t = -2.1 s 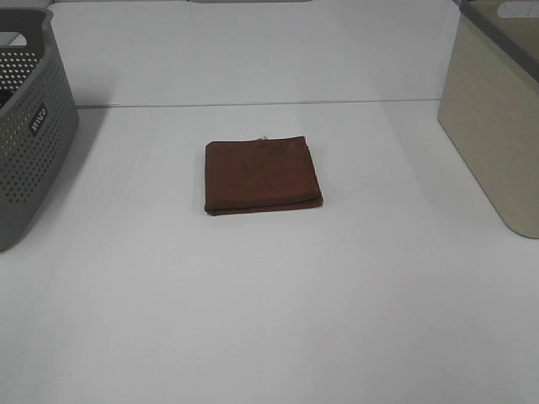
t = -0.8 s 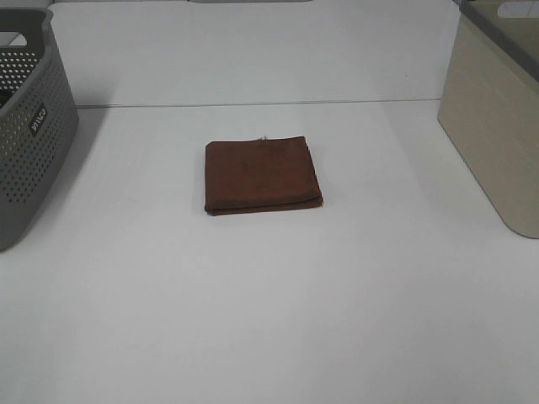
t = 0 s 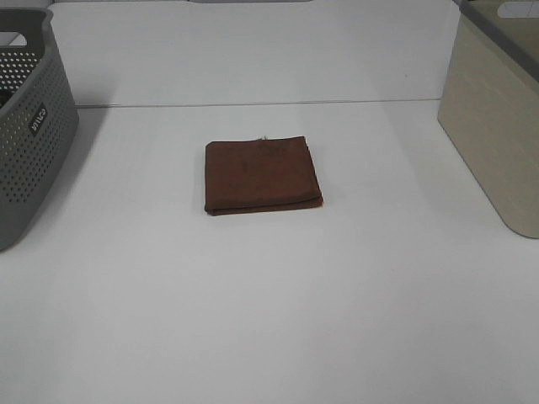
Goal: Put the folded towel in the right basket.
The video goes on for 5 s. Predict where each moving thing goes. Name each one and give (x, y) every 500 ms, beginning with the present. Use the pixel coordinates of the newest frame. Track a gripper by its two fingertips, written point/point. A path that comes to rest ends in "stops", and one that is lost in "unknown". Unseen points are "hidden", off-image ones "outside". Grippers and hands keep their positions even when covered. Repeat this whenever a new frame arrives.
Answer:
folded brown towel: (262, 175) (262, 175) (262, 175) (262, 175) (262, 175) (262, 175) (262, 175) (262, 175) (262, 175) (259, 176) (273, 150)
black robot gripper: outside outside outside outside outside outside outside (325, 104)/(369, 112) (299, 140)/(336, 155) (293, 162)/(324, 171) (284, 177)/(310, 177)

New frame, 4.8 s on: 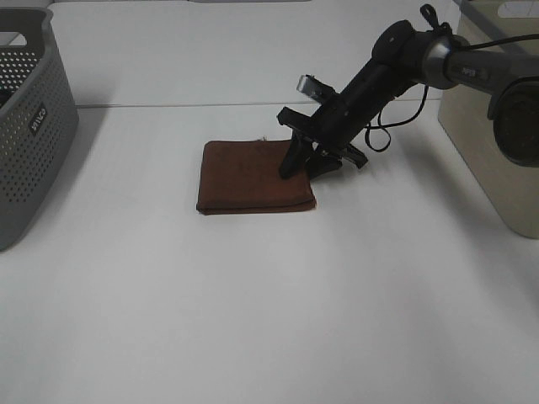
folded brown towel: (256, 177) (299, 110) (342, 43) (384, 8) hidden hidden hidden hidden hidden hidden hidden

